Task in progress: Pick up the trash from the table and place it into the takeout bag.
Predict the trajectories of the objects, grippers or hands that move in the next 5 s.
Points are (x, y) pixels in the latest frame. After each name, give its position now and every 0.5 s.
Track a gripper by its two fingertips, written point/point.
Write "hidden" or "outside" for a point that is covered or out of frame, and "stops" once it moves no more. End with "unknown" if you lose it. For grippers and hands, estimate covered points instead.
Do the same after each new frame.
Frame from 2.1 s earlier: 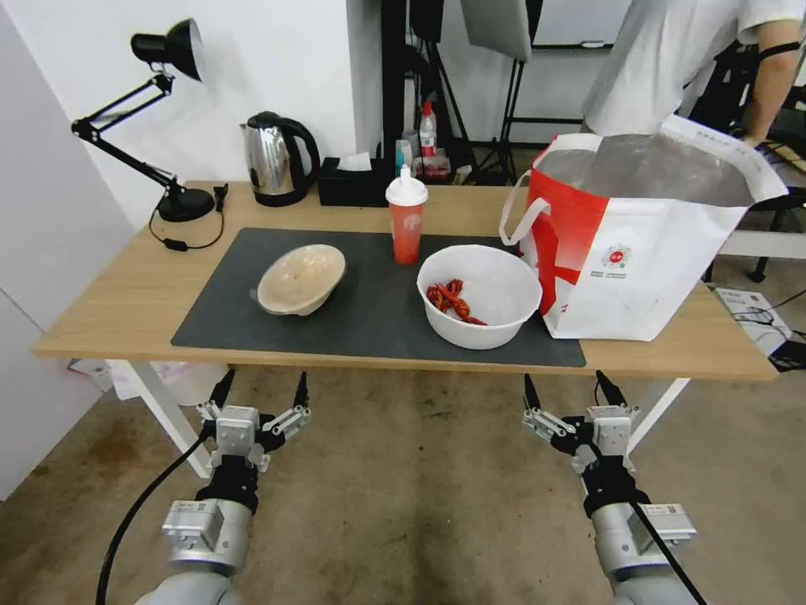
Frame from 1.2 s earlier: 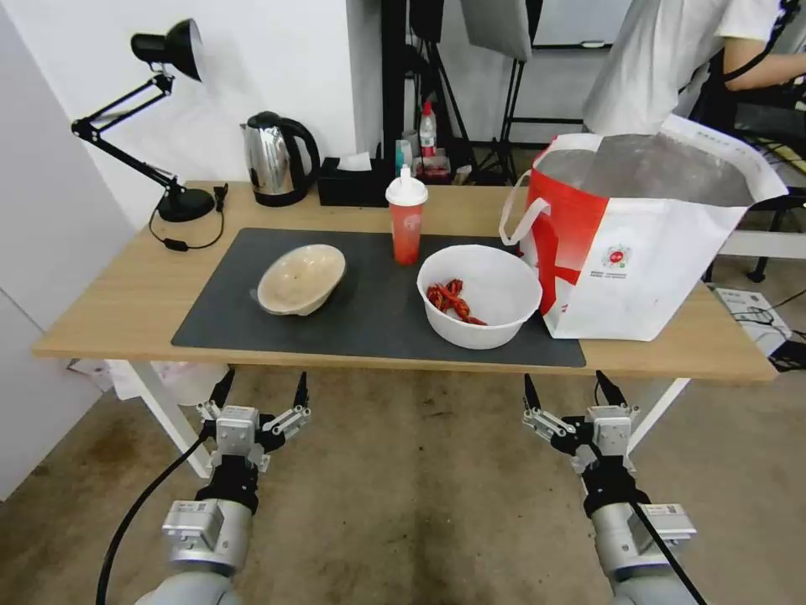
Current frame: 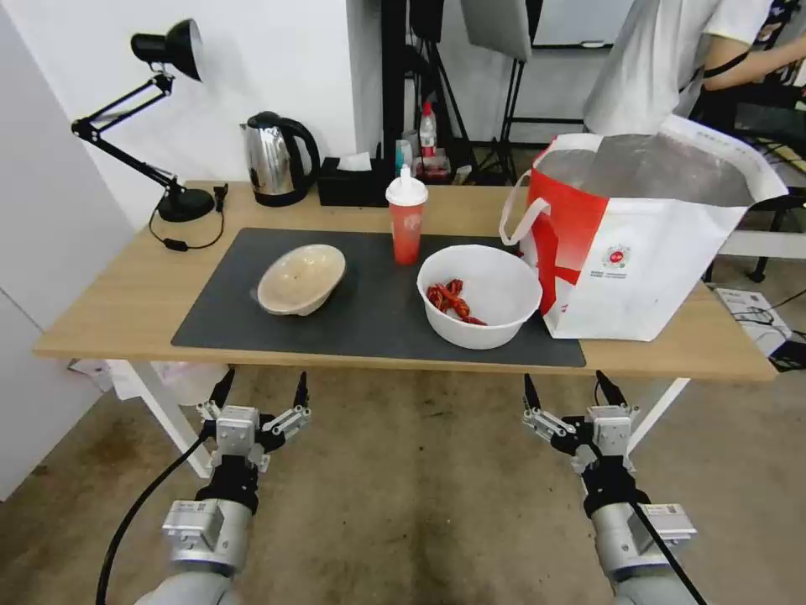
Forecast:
robot's left gripper: (236, 372)/(303, 375) (236, 372)/(303, 375) (229, 371)/(297, 373) (206, 372)/(276, 372) (209, 370)/(279, 372) (214, 365)/(285, 371) (219, 363)/(291, 372) (230, 364)/(301, 374) (239, 369)/(308, 379) (241, 373)/(309, 382) (236, 376)/(303, 384)
robot's right gripper: (595, 372)/(526, 375) (595, 372)/(526, 375) (593, 371)/(523, 375) (561, 373)/(492, 389) (562, 372)/(493, 387) (565, 362)/(495, 377) (558, 350)/(487, 367) (532, 328)/(462, 355) (507, 312)/(447, 346) (504, 278)/(448, 312) (470, 274)/(422, 309)

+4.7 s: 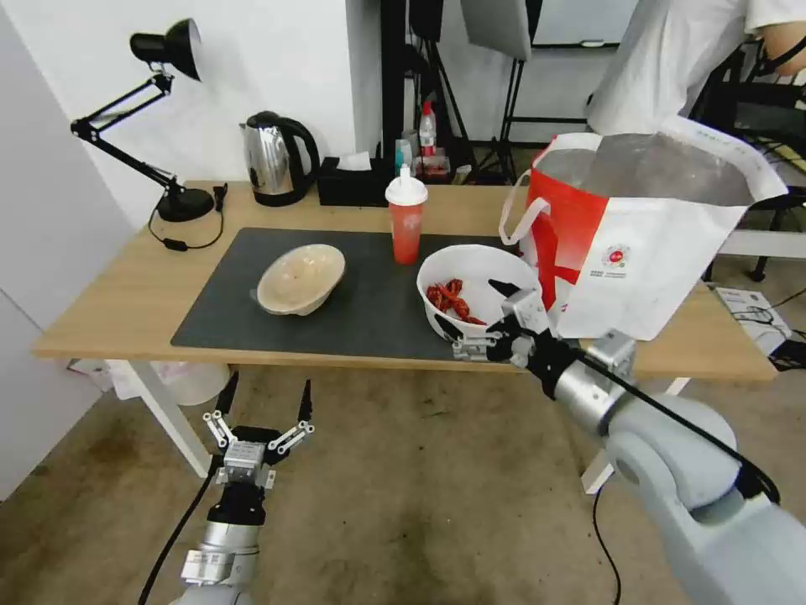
white bowl with red food scraps: (480, 296) (480, 296) (480, 296) (480, 296) (480, 296) (480, 296) (481, 294) (481, 294) (483, 295) (490, 290) (497, 273)
robot's right gripper: (493, 282)/(440, 315) (463, 277)/(417, 313) (465, 273)/(423, 309) (464, 284)/(424, 320) (458, 290)/(419, 326) (450, 298)/(425, 321) (439, 308)/(437, 310) (439, 311)/(439, 311) (442, 312)/(442, 312) (453, 297)/(453, 297) (462, 277)/(462, 277)

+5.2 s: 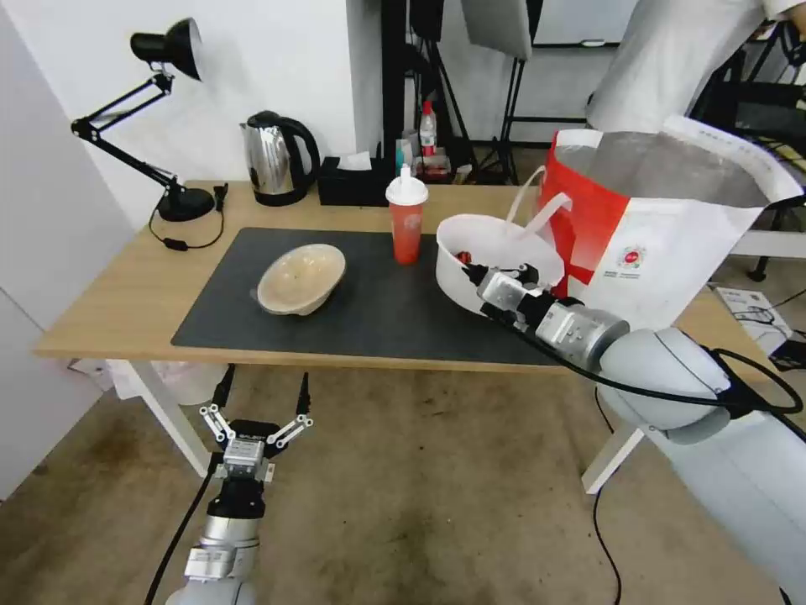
white bowl with red food scraps: (500, 266) (501, 265) (492, 258) (477, 248) (458, 237) (440, 211) (429, 185) (459, 152) (498, 111) (540, 101) (579, 108)
robot's right gripper: (465, 269)/(465, 269) (467, 270)/(467, 270) (459, 264)/(459, 264) (442, 255)/(442, 256) (425, 246)/(425, 246) (403, 219)/(403, 219) (396, 188)/(395, 188) (423, 154)/(423, 154) (457, 113)/(457, 113) (483, 101)/(483, 101) (539, 103)/(539, 103)

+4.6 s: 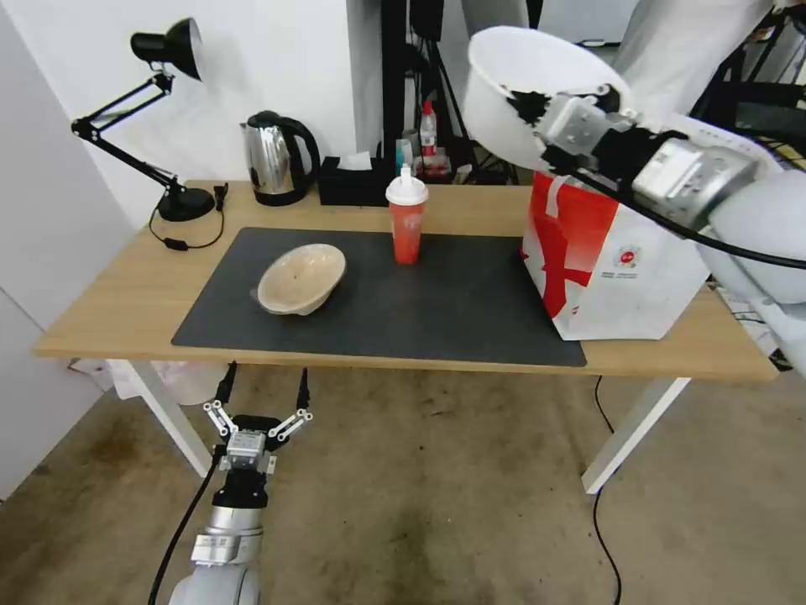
white bowl with red food scraps: (548, 100) (587, 110) (626, 121) (645, 128) (665, 135) (632, 155) (602, 176) hidden hidden hidden hidden
robot's right gripper: (504, 98)/(504, 99) (547, 106)/(547, 106) (581, 118)/(581, 118) (614, 120)/(614, 121) (621, 133)/(621, 134) (615, 138)/(615, 139) (627, 124)/(595, 157) (649, 101)/(584, 165) (604, 86)/(533, 158) (533, 198)/(467, 244) (542, 262)/(468, 293)

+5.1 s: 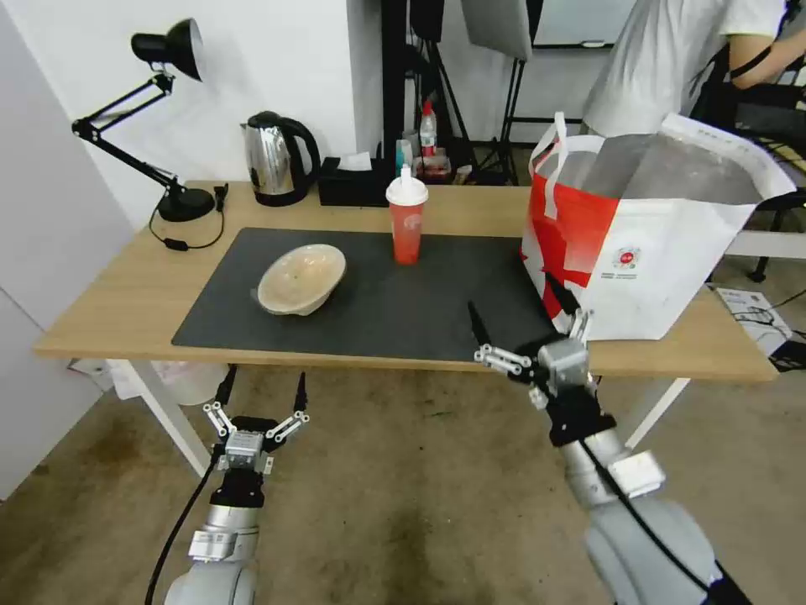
robot's right gripper: (544, 272)/(470, 301) (552, 314)/(478, 335) (560, 333)/(486, 351) (566, 340)/(491, 356) (566, 339)/(492, 355) (562, 339)/(490, 354) (530, 318)/(465, 338) (503, 295)/(445, 316) (478, 272)/(427, 293) (467, 253)/(418, 273) (455, 246)/(409, 264)

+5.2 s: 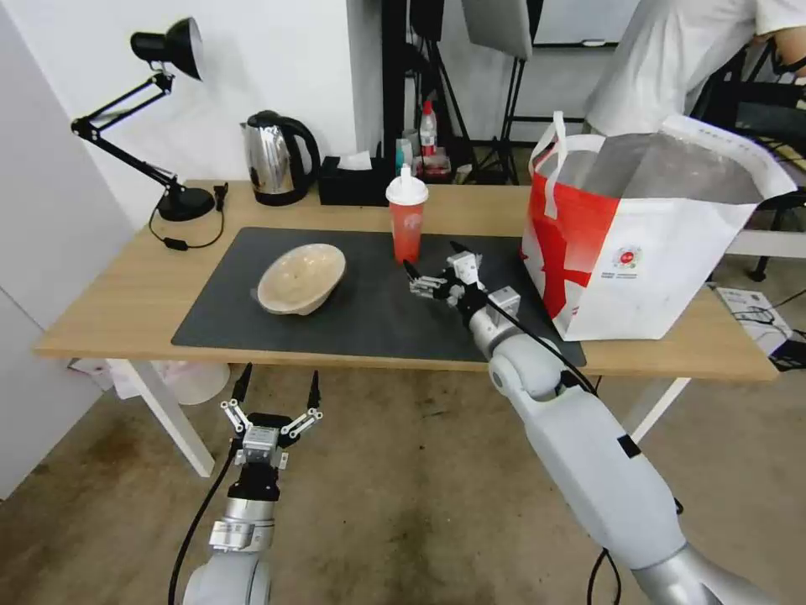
robot's left gripper: (253, 366)/(315, 373) (253, 368)/(316, 376) (253, 371)/(316, 379) (246, 378)/(310, 386) (245, 382)/(309, 389) stops
robot's right gripper: (450, 243)/(405, 261) (429, 222)/(385, 240) (426, 214)/(382, 231) (431, 214)/(388, 231) (436, 211)/(394, 227) (438, 209)/(397, 225) (434, 207)/(393, 223) (429, 205)/(388, 221) (425, 204)/(384, 220) (425, 203)/(386, 219) (417, 207)/(395, 216)

